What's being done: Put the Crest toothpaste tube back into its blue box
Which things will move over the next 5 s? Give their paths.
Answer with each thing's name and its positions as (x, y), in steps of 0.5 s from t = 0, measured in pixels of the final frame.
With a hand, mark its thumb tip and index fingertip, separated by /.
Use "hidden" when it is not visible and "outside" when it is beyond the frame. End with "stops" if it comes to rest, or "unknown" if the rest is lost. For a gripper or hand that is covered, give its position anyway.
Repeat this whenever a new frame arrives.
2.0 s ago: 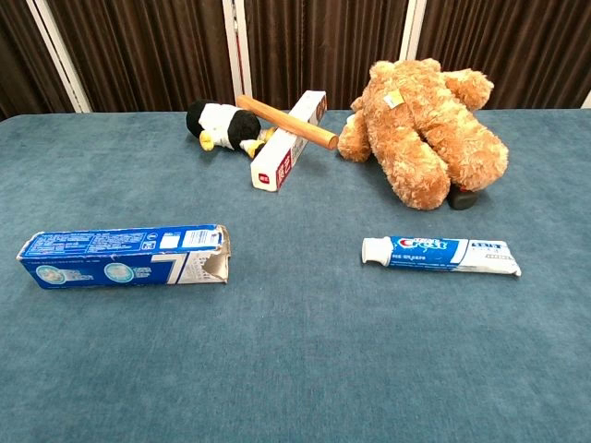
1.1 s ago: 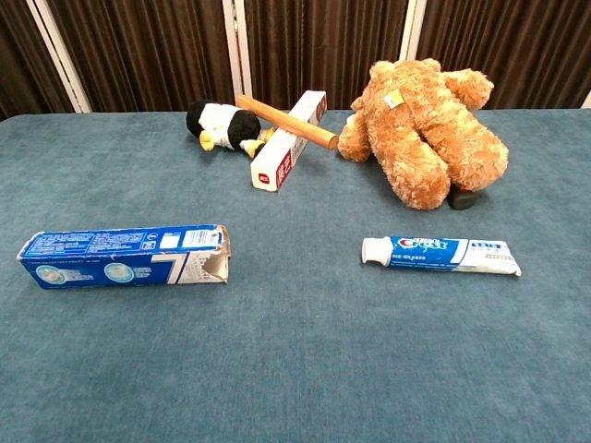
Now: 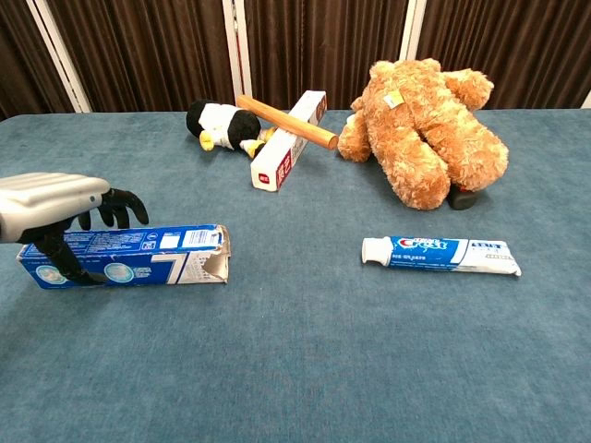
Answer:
blue toothpaste box: (125, 256) (127, 250) (110, 174) (82, 128) (81, 127) (81, 124) (79, 119) (85, 119) (140, 112) (218, 92) (270, 69)
Crest toothpaste tube: (441, 255) (441, 255) (441, 255) (441, 255) (441, 255) (442, 255) (445, 256) (455, 247) (532, 133) hidden hidden
left robot hand: (104, 281)/(146, 221) (121, 266)/(144, 218) (97, 194)/(120, 139) (64, 150)/(77, 77) (64, 148)/(77, 75) (65, 145)/(78, 72) (61, 140)/(74, 66) (68, 140)/(83, 71) (126, 136)/(138, 68) (201, 124)/(207, 59) (250, 103)/(247, 35)
right robot hand: outside outside outside (555, 221)/(504, 150) (497, 242)/(454, 180) (480, 261)/(444, 208) (468, 268)/(445, 228) (470, 262)/(454, 227) (560, 152)/(539, 110) outside outside

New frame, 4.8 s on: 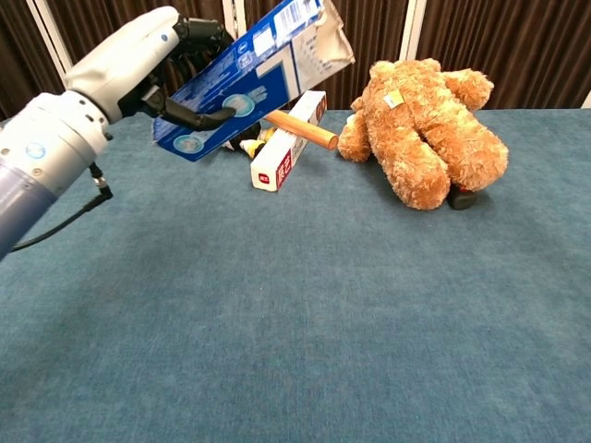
blue toothpaste box: (254, 76) (294, 60) (326, 52) (344, 34) (347, 21) (344, 40) (356, 42) (376, 31) (394, 27) (436, 18) (481, 10)
left robot hand: (235, 112)/(234, 44) (274, 90)/(268, 20) (306, 79)/(296, 8) (325, 58)/(312, 1) (329, 42)/(320, 0) (324, 60)/(326, 0) (334, 62)/(338, 0) (354, 54)/(356, 0) (370, 50)/(372, 0) (408, 42)/(410, 0) (452, 34)/(451, 0)

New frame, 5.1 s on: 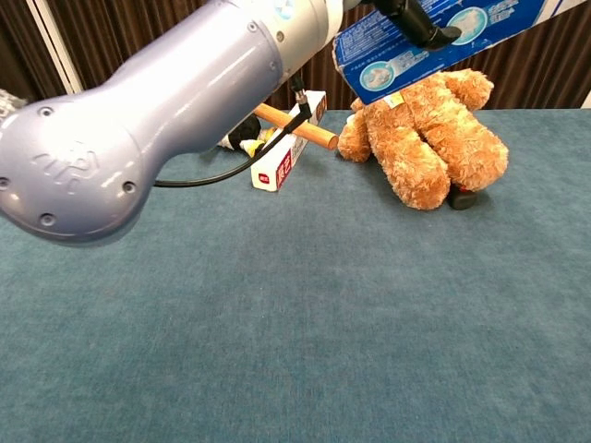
blue toothpaste box: (489, 8) (516, 4) (535, 1) (547, 0) (538, 0) (523, 0) (517, 0) (541, 0) (575, 0) (549, 0) (551, 0)
left robot hand: (461, 32)/(459, 0) (488, 30)/(483, 0) (509, 25)/(500, 0) (522, 13)/(508, 0) (514, 3)/(495, 0) (498, 0)/(477, 0) (496, 0)/(474, 0) (517, 0)/(494, 0) outside outside outside

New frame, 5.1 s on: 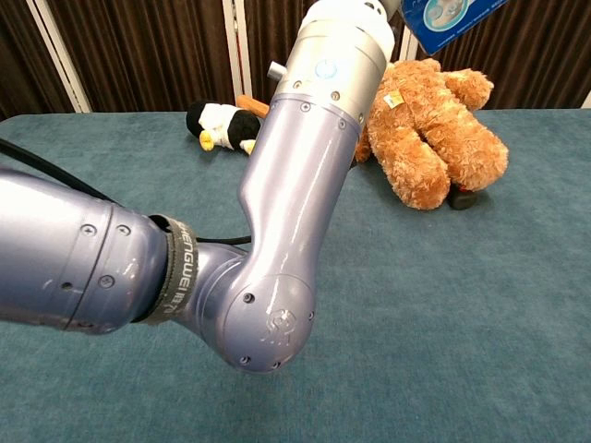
blue toothpaste box: (551, 0) (441, 0) (332, 0) (263, 0) (258, 0) hidden (249, 0) (234, 11) (196, 71) (166, 159) (166, 227)
Crest toothpaste tube: hidden hidden hidden hidden hidden hidden hidden hidden (223, 60) (192, 151) (189, 225)
left robot hand: outside (420, 0)/(392, 0) outside outside outside outside outside outside (180, 90)/(183, 30) (158, 173)/(168, 123) (150, 239)/(170, 185)

